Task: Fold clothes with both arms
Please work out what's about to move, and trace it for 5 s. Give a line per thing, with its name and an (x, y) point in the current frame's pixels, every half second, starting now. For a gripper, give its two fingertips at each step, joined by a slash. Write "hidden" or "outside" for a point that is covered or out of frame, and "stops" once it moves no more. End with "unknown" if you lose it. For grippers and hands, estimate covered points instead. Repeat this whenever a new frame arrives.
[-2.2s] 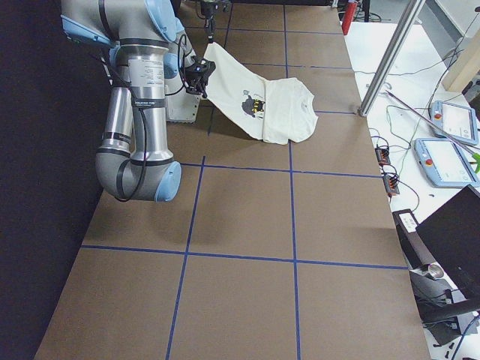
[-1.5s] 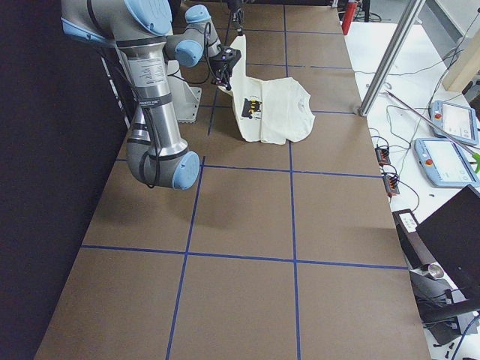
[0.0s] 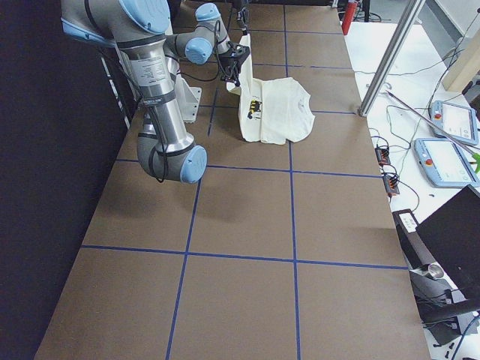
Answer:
cream T-shirt: (271, 105) (273, 106) (276, 107) (278, 108) (279, 110) stops
robot's left gripper: (246, 36)/(246, 36) (247, 37)/(247, 37) (256, 38)/(256, 38) (270, 46)/(270, 46) (286, 58)/(286, 58) (295, 67)/(295, 67) (297, 70)/(297, 70) (291, 61)/(288, 67) (269, 62)/(265, 68) (259, 71)/(257, 75) (255, 76)/(253, 79)
robot's right gripper: (238, 86)/(238, 86) (240, 90)/(240, 90) (251, 91)/(251, 91) (269, 103)/(268, 103) (286, 114)/(286, 114) (298, 124)/(298, 124) (302, 131)/(302, 131) (300, 121)/(299, 130) (298, 115)/(298, 129) stops

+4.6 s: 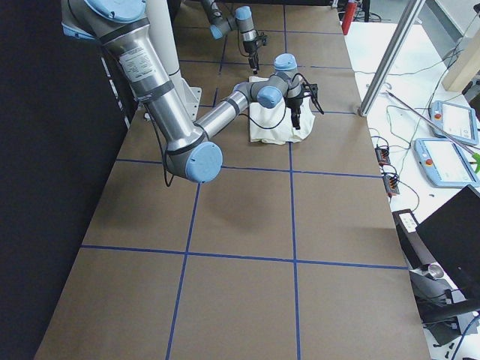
cream T-shirt: (281, 111) (281, 111) (281, 111) (283, 109) (292, 101) (300, 94) (305, 90) stops
robot's left gripper: (257, 73)/(255, 76) (254, 76)/(253, 80) (252, 79)/(250, 82) (252, 81)/(252, 81) (272, 68)/(272, 69) (314, 62)/(314, 62) (334, 61)/(334, 62) (336, 40)/(333, 48) (333, 36)/(328, 45) stops
robot's right gripper: (299, 114)/(298, 129) (299, 115)/(298, 129) (299, 115)/(298, 129) (299, 115)/(298, 130) (299, 114)/(298, 129) (299, 113)/(298, 127) (298, 106)/(297, 121) (294, 93)/(290, 107) (287, 96)/(283, 103) (285, 101)/(282, 108) (281, 103)/(278, 110)

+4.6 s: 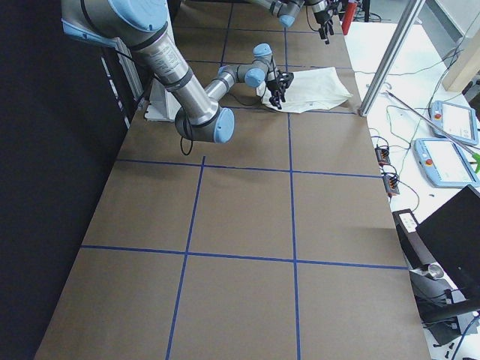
cream T-shirt: (305, 90) (305, 90) (305, 90) (305, 90) (296, 97) (287, 104) (280, 109) (277, 110) (275, 110) stops
robot's right gripper: (284, 103)/(280, 109) (281, 103)/(277, 110) (280, 104)/(276, 110) (278, 106)/(275, 111) (278, 107)/(278, 107) (266, 114)/(266, 115) (239, 120)/(239, 120) (236, 109)/(235, 117) (227, 109)/(231, 118) (224, 112)/(229, 119) (225, 114)/(228, 118)

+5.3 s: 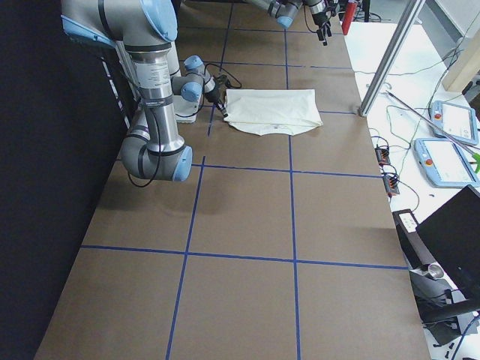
robot's left gripper: (330, 38)/(326, 46) (330, 38)/(326, 46) (329, 40)/(325, 48) (329, 40)/(324, 49) (325, 44)/(321, 51) (303, 53)/(300, 58) (267, 70)/(266, 74) (239, 87)/(240, 90) (232, 90)/(232, 93) stops
robot's right gripper: (227, 115)/(227, 116) (231, 114)/(231, 114) (226, 123)/(226, 124) (223, 117)/(222, 122) (232, 92)/(229, 108) (244, 88)/(242, 104) (246, 92)/(244, 110) (247, 94)/(245, 112) stops

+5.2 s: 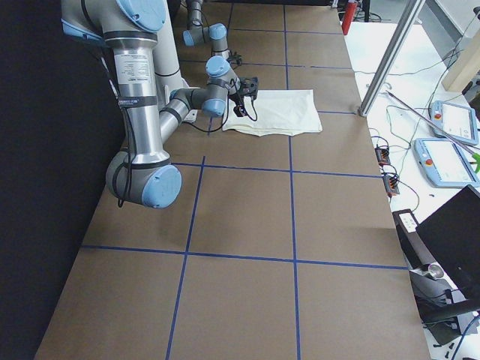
robot's right gripper: (248, 97)/(246, 115) (249, 98)/(246, 116) (250, 100)/(246, 118) (251, 104)/(245, 116) (249, 109)/(242, 122) (246, 117)/(241, 127) (244, 120)/(239, 130) (243, 122)/(238, 131) (243, 124)/(239, 132) (244, 125)/(240, 132) (243, 126)/(243, 127)

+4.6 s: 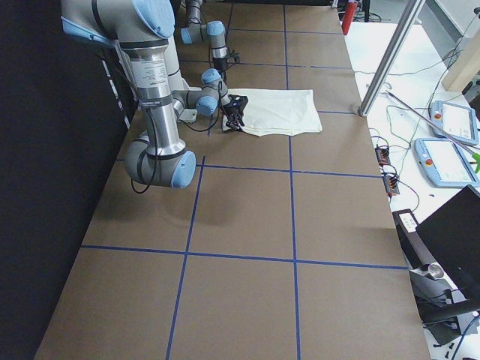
cream T-shirt: (272, 112) (272, 109) (267, 105) (256, 103) (253, 103) (260, 107) (263, 109) (265, 111) stops
robot's left gripper: (226, 92)/(226, 93) (226, 92)/(226, 92) (218, 72)/(218, 72) (215, 51)/(215, 51) (242, 57)/(242, 57) (267, 67)/(267, 67) (276, 77)/(276, 77) (277, 75)/(277, 79) (278, 68)/(275, 75) stops
robot's right gripper: (243, 126)/(241, 130) (243, 124)/(243, 124) (240, 106)/(240, 107) (232, 95)/(232, 95) (251, 101)/(250, 101) (266, 112)/(266, 113) (277, 122)/(276, 123) (280, 113)/(277, 121) (275, 92)/(271, 107) (265, 100)/(264, 113) (269, 109)/(269, 120)

